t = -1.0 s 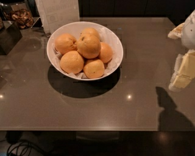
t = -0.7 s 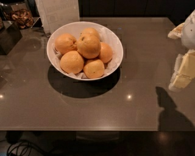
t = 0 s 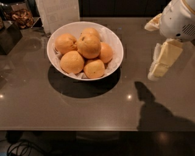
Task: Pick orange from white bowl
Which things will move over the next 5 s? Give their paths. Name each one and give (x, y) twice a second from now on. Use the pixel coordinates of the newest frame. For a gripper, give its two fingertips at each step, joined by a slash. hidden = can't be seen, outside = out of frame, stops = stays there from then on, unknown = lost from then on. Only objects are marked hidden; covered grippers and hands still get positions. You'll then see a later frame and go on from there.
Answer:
robot gripper: (152, 78)/(146, 28) (131, 71)/(123, 23) (122, 68)/(111, 21) (112, 67)/(102, 23) (103, 66)/(93, 25) (96, 64)/(87, 28) (94, 63)/(85, 30) (94, 63)/(84, 32) (95, 65)/(84, 35) (98, 67)/(88, 35) (106, 72)/(99, 37)

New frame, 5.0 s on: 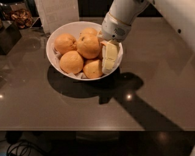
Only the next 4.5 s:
large orange: (89, 46) (88, 46) (87, 45) (86, 44) (86, 44) (86, 45) (87, 47) (88, 45) (93, 41) (104, 52)
robot gripper: (106, 72)/(99, 37) (105, 72)/(98, 37) (100, 68)/(94, 35) (91, 63)/(85, 32) (89, 62)/(84, 32) (87, 60)/(84, 34) (86, 58)/(83, 36) (87, 57)/(84, 34) (93, 54)/(87, 29) (103, 68)/(96, 39)

